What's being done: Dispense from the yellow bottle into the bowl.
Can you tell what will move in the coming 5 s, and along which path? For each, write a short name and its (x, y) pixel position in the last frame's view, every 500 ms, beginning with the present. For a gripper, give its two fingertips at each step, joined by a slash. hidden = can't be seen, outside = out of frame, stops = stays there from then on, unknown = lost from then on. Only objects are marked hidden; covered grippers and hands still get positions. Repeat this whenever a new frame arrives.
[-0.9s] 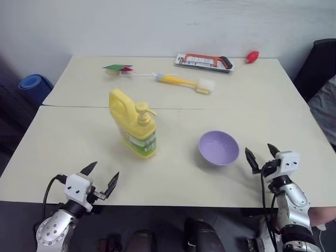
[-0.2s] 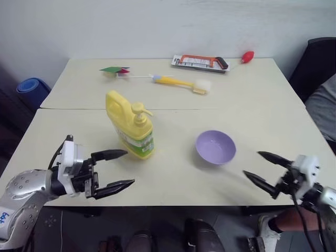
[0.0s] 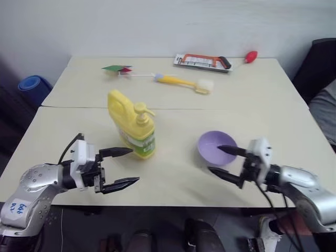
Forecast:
purple bowl: (218, 149) (218, 149) (211, 144) (187, 128) (178, 122) (175, 120) (172, 128) (170, 128) (171, 127) (171, 125) (203, 131)
left gripper: (133, 150)/(140, 178) (139, 153)/(145, 181) (138, 145)/(146, 172) (116, 77)/(118, 83) (148, 88)/(149, 91) (151, 92)/(152, 94) (154, 91)/(155, 93) (153, 92)/(154, 94) (154, 93)/(155, 95) (154, 94)/(155, 96) (118, 56)/(120, 59)
right gripper: (207, 167)/(217, 147) (192, 160)/(204, 146) (197, 153)/(201, 151) (189, 149)/(191, 144) (183, 144)/(184, 140) (182, 142)/(182, 138) (181, 150)/(181, 145) (180, 149)/(180, 144) (180, 148)/(179, 143) (179, 146)/(179, 141) (205, 148)/(206, 144)

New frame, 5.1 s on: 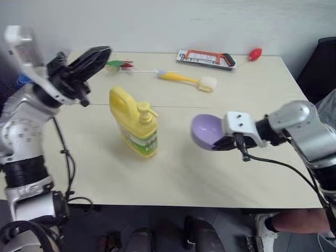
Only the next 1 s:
purple bowl: (211, 132) (239, 136) (237, 136)
left gripper: (109, 47)/(111, 50) (98, 144)/(100, 146) (99, 162)/(110, 176)
right gripper: (212, 149)/(213, 145) (234, 152)/(236, 149) (236, 174)/(244, 148)

